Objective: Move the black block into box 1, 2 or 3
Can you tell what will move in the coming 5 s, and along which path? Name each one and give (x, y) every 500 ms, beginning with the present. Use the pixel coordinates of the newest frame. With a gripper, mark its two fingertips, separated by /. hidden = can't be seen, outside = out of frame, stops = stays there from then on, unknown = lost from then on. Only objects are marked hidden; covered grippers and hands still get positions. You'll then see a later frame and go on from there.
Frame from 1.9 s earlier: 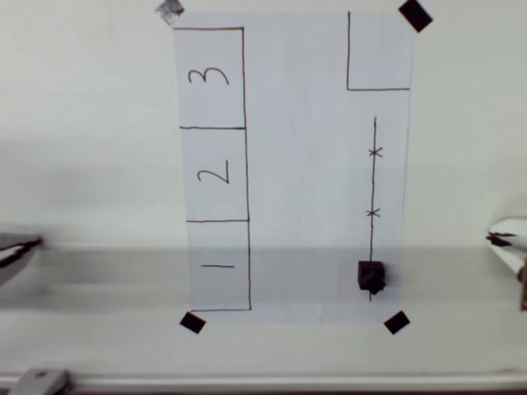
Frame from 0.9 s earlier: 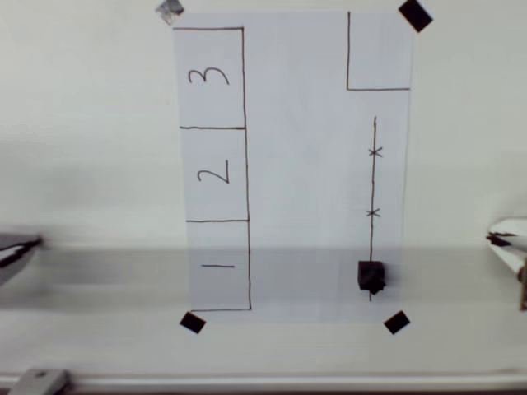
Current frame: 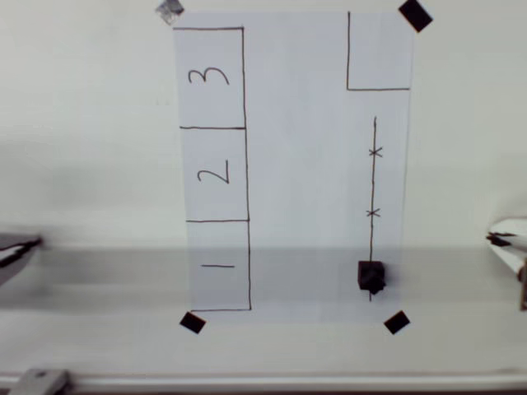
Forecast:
gripper: (491, 231)/(491, 231) (491, 231)/(491, 231) (491, 231)/(491, 231) (491, 231)/(491, 231) (491, 231)/(491, 231) (490, 231)/(490, 232) (489, 233)/(489, 239) (494, 246)/(494, 255) (446, 281)/(447, 300) (418, 280)/(421, 306) (400, 277)/(406, 311)

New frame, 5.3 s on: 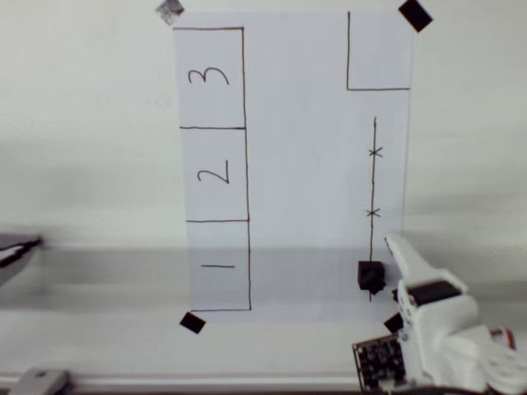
black block: (371, 276) (371, 276) (371, 276) (371, 276) (369, 283) (349, 285) (308, 237) (280, 190) hidden hidden hidden
gripper: (394, 283)/(403, 331) (388, 292)/(399, 341) (376, 290)/(386, 338) (368, 292)/(378, 340) (363, 293)/(366, 308) (355, 292)/(358, 306) (303, 249)/(302, 266) (262, 153)/(255, 170) (228, 92)/(220, 109) (222, 68)/(213, 85) (221, 69)/(213, 86)

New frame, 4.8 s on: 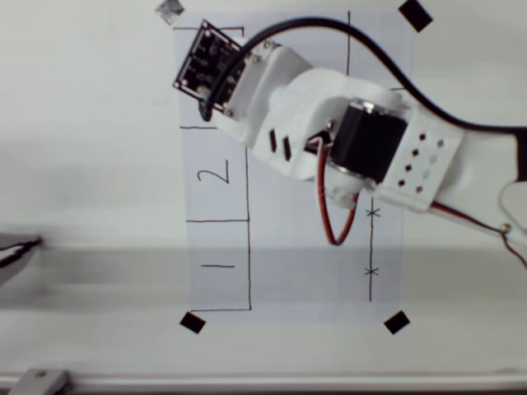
gripper: (217, 67)/(208, 84) (219, 69)/(211, 85) (219, 69)/(205, 95) (218, 69)/(204, 98) (222, 72)/(206, 100) (218, 114)/(199, 149) (284, 202)/(268, 245) (395, 265)/(386, 310) (447, 270)/(443, 312) (446, 259)/(444, 297) (431, 243)/(430, 275)

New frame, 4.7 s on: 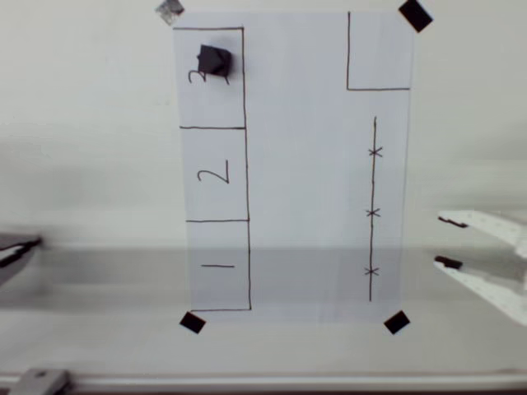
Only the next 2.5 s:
gripper: (436, 249)/(434, 283) (446, 237)/(445, 263) (483, 228)/(482, 251) (491, 228)/(491, 228) stops

